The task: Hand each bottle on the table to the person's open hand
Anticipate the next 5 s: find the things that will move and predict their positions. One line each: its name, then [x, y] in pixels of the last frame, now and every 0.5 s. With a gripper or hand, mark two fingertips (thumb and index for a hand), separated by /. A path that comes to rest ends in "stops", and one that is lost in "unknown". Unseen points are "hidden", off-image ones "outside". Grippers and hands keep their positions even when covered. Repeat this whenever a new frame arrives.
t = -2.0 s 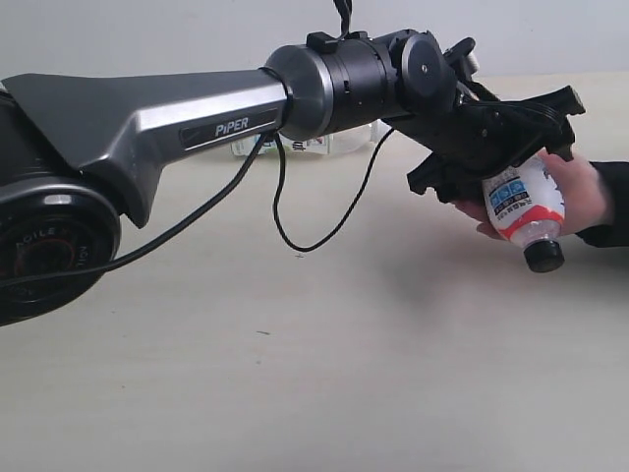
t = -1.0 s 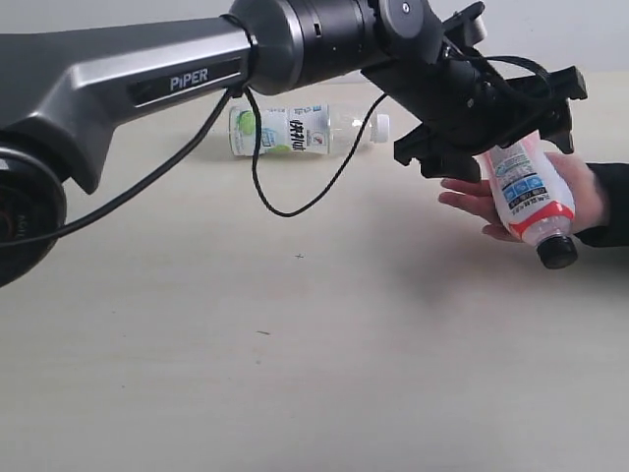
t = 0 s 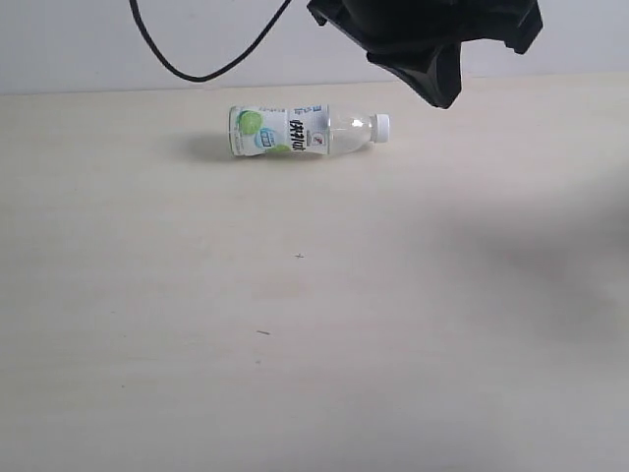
person's hand: outside outside outside outside outside outside [557, 156]/[511, 190] [522, 171]/[473, 195] [499, 171]/[446, 183] [498, 169]/[442, 180] [499, 170]/[441, 182]
robot's left gripper: [453, 102]/[453, 102] [389, 135]/[389, 136] [287, 199]/[288, 199] [294, 176]/[295, 176] [296, 177]/[296, 177] [296, 177]/[297, 177] [291, 185]/[291, 185] [281, 113]/[281, 113] [282, 86]/[282, 86] [287, 89]/[291, 130] [285, 68]/[289, 139]

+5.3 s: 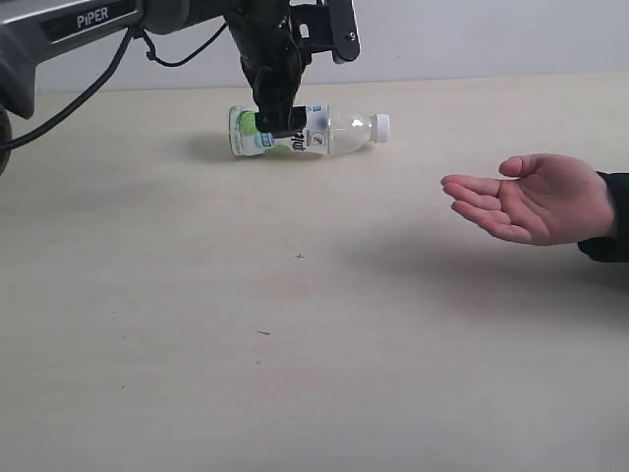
lime-labelled clear bottle with white cap: [305, 131] [305, 131] [305, 131] [305, 131] [298, 135] [273, 104] [362, 126] [494, 141] [559, 152] [548, 172] [537, 192]
person's hand: [500, 169]/[441, 181] [498, 170]/[439, 181] [495, 172]/[438, 183] [494, 172]/[438, 183] [492, 173]/[437, 184] [490, 172]/[435, 186] [489, 172]/[434, 187] [490, 172]/[435, 186] [493, 173]/[440, 187] [509, 176]/[446, 195] [524, 179]/[452, 204]
robot's left gripper: [294, 58]/[298, 130] [295, 83]/[296, 151] [297, 93]/[299, 159] [300, 96]/[301, 162] [296, 118]/[296, 159] [254, 84]/[275, 123] [340, 143]/[387, 158] [497, 167]/[571, 160] [525, 215]/[603, 192] [526, 220]/[600, 195] [520, 244]/[587, 220]

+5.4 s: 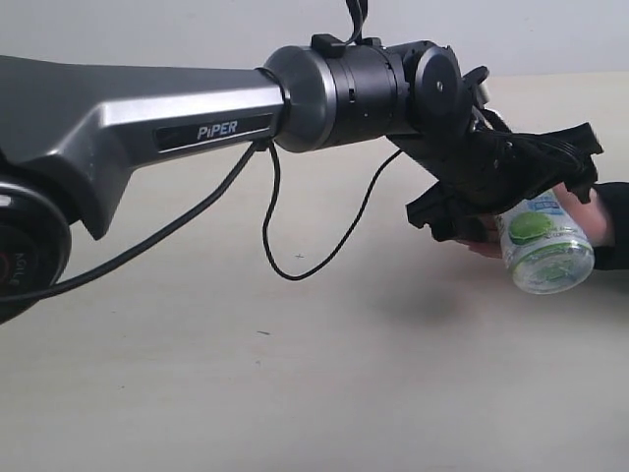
lime-labelled clear bottle with white cap: [529, 208] [547, 204] [562, 200] hidden hidden hidden hidden hidden hidden hidden hidden
person's hand: [536, 182]/[457, 211] [547, 168]/[480, 188] [555, 157]/[499, 169] outside outside outside outside outside outside outside outside
robot's left gripper: [503, 245]/[611, 214] [489, 220]/[600, 192] [462, 151]/[579, 134] [461, 110]/[473, 112] [446, 111]/[446, 111] [294, 155]/[295, 156] [103, 177]/[104, 177] [88, 186]/[89, 186] [87, 184]/[87, 185] outside outside

